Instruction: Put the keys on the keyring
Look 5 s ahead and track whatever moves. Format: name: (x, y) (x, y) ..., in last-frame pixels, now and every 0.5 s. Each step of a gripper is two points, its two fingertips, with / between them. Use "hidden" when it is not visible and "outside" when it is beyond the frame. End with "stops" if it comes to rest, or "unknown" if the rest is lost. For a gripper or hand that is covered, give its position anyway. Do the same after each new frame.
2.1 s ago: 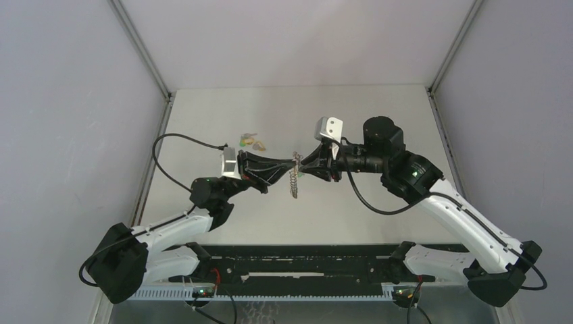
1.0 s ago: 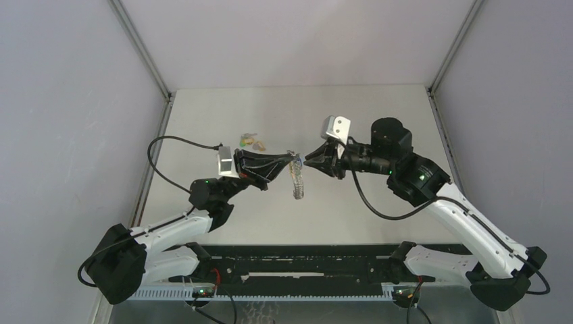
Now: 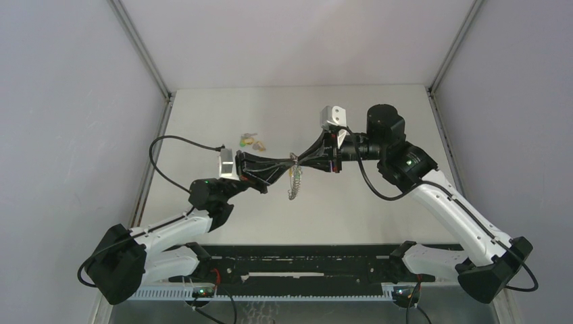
large metal keyring with tagged keys: (294, 176) (297, 175) (309, 171) (301, 183) (304, 189) (308, 188) (307, 189) (306, 191) (303, 188) (298, 179) (297, 178)
robot's left gripper: (293, 160)/(293, 160) (293, 161)/(293, 161) (290, 160)/(293, 169) (296, 166)/(299, 176) (303, 173)/(304, 183) (304, 175)/(305, 183) (305, 176)/(305, 181) (305, 179)/(305, 180) (301, 172)/(301, 172) (296, 166)/(296, 166) (295, 165)/(295, 165)
robot's right gripper: (298, 161)/(298, 158) (297, 162)/(298, 161) (309, 158)/(309, 158) (310, 169)/(310, 169) (306, 178)/(306, 178) (306, 179)/(306, 178) (306, 179)/(306, 178) (306, 180)/(306, 180) (306, 175)/(306, 171) (314, 162)/(315, 154) (299, 164)/(299, 157)

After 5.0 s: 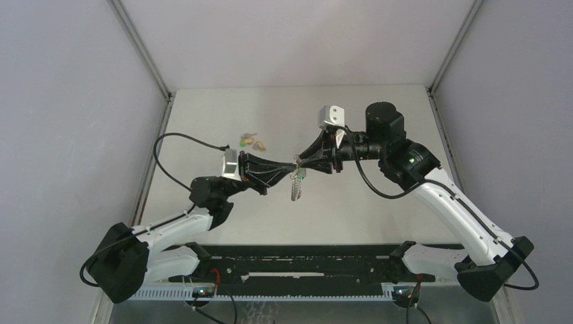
large metal keyring with tagged keys: (297, 178) (295, 177) (304, 180) (309, 181) (305, 186) (303, 187) (304, 184) (302, 178) (301, 174) (301, 174) (297, 174)
robot's left gripper: (295, 165)/(295, 165) (294, 164)/(294, 164) (294, 161)/(297, 171) (295, 164)/(298, 175) (300, 166)/(303, 178) (305, 170)/(306, 174) (306, 173)/(306, 173) (301, 165)/(301, 165) (299, 162)/(299, 162) stops
robot's right gripper: (298, 164)/(299, 158) (295, 165)/(295, 165) (305, 162)/(305, 161) (308, 170)/(308, 170) (308, 171)/(309, 170) (307, 173)/(307, 172) (307, 172)/(307, 172) (317, 168)/(319, 159) (305, 167)/(307, 157) (303, 160)/(303, 159) (301, 162)/(301, 162)

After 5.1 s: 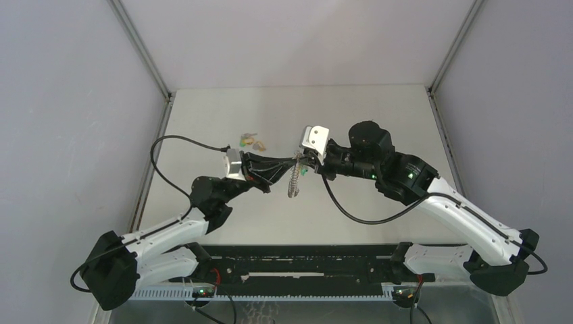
large metal keyring with tagged keys: (295, 175) (291, 171) (288, 172) (288, 170) (294, 179) (295, 184) (298, 182) (303, 178) (306, 179) (312, 184) (318, 185)
robot's left gripper: (295, 159)/(295, 159) (290, 156)/(290, 156) (290, 156)/(290, 156) (289, 155)/(289, 155) (293, 164)/(293, 164) (296, 169)/(296, 169) (296, 169)/(296, 169) (293, 163)/(296, 171) (296, 169)/(300, 179) (298, 170)/(302, 182) (263, 158)/(278, 170)
robot's right gripper: (299, 161)/(299, 161) (294, 162)/(294, 161) (292, 164)/(292, 163) (296, 162)/(297, 160) (306, 163)/(306, 157) (300, 169)/(299, 163) (298, 169)/(298, 169) (308, 157)/(308, 157) (309, 173)/(309, 173) (312, 174)/(312, 173) (318, 186)/(318, 186)

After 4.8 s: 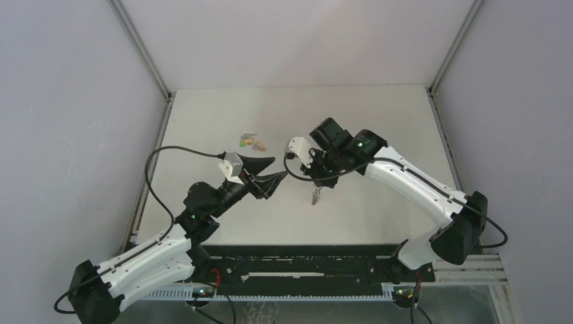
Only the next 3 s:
large metal keyring with tagged keys: (318, 188) (317, 178) (315, 177) (319, 174) (324, 171) stops
robot's left gripper: (275, 158)/(287, 171) (231, 164)/(256, 170) (191, 159)/(220, 160) (176, 162)/(205, 159) (157, 171)/(187, 165) (159, 175)/(188, 168) (160, 175)/(189, 168)
robot's right gripper: (317, 184)/(317, 184) (323, 166)/(323, 166) (332, 164)/(332, 164) (344, 166)/(350, 165) (374, 141)/(391, 142) (401, 157)/(434, 160) (404, 169)/(437, 172)

